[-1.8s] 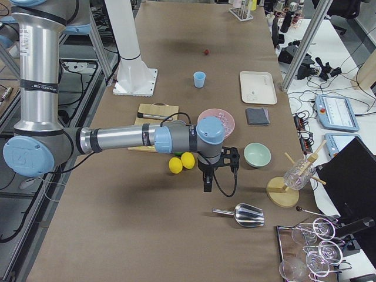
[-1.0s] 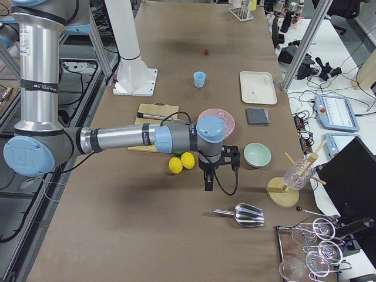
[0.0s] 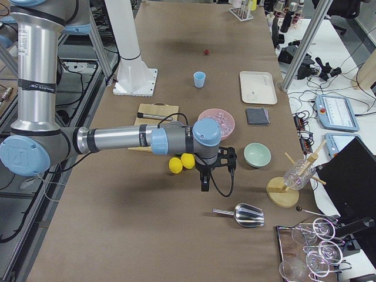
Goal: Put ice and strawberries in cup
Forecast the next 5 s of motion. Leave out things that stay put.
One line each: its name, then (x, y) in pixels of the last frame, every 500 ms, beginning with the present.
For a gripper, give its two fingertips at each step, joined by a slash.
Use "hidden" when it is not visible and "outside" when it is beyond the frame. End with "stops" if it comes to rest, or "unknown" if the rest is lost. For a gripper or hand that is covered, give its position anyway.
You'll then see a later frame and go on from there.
robot's right gripper: (205, 167)/(205, 187) (204, 168)/(204, 188) (205, 167)/(206, 187) (205, 167)/(205, 187) (206, 166)/(206, 186) (214, 156)/(215, 176) (221, 141)/(222, 158) (222, 123)/(221, 138) (219, 118)/(219, 130) (215, 115)/(216, 126) (215, 119)/(217, 128)

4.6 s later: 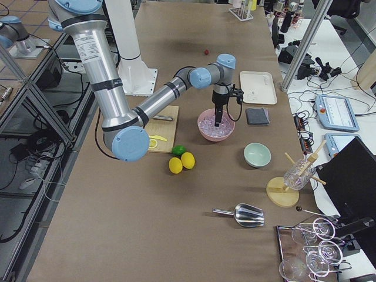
robot's right gripper: (215, 116)/(216, 126) (216, 120)/(218, 128) (217, 124)/(220, 132) (215, 126)/(217, 133) (214, 125)/(217, 132) (213, 127)/(215, 133) (213, 128)/(215, 134) (213, 129)/(215, 135) (213, 130)/(215, 136) stops

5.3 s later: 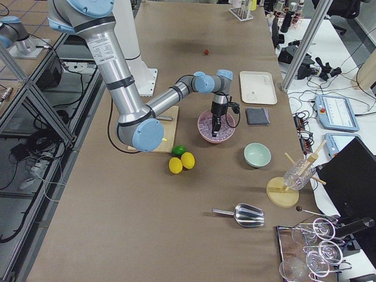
clear ice cube: (214, 136) (216, 129) (218, 122) (216, 111) (212, 96) (208, 81) (204, 77) (201, 77) (197, 76) hidden hidden
robot's right gripper: (213, 134)/(214, 137) (214, 134)/(215, 136) (218, 125)/(218, 128) (219, 107)/(220, 110) (219, 89)/(218, 93) (209, 74)/(208, 78) (201, 69)/(200, 73) (199, 71)/(199, 75) (199, 71)/(198, 75) (199, 70)/(198, 74) (199, 65)/(198, 75)

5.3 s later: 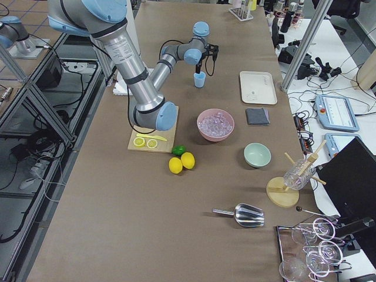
robot's right gripper: (200, 61)/(198, 73) (206, 69)/(204, 82) (209, 83)/(210, 97) (211, 96)/(216, 109) (211, 106)/(218, 119) (209, 109)/(216, 122) (208, 113)/(214, 125) (206, 115)/(213, 127) (205, 116)/(211, 127) (205, 116)/(211, 128) (206, 120)/(209, 126)

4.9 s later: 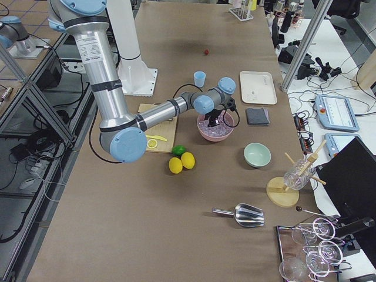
clear ice cube: (207, 125) (209, 118) (213, 106) (217, 93) (211, 79) hidden hidden hidden hidden hidden hidden
robot's right gripper: (205, 119)/(209, 127) (207, 120)/(209, 123) (213, 112)/(215, 116) (220, 96)/(222, 100) (213, 75)/(214, 79) (203, 69)/(203, 72) (200, 71)/(200, 74) (199, 68)/(199, 77) (206, 63)/(205, 75) (219, 67)/(219, 80) (227, 85)/(230, 99)

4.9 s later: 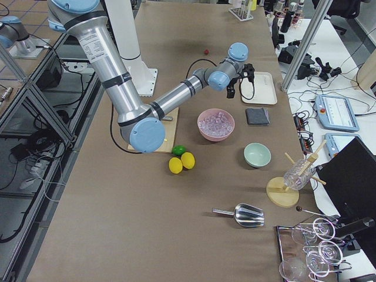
robot's right gripper: (226, 81)/(228, 95) (232, 105)/(237, 119) (225, 115)/(230, 126) (217, 115)/(222, 125) (213, 117)/(217, 126) (211, 119)/(214, 127) (207, 120)/(210, 126) (206, 121)/(208, 126) (205, 122)/(208, 127) (205, 123)/(208, 129) (206, 125)/(207, 129)

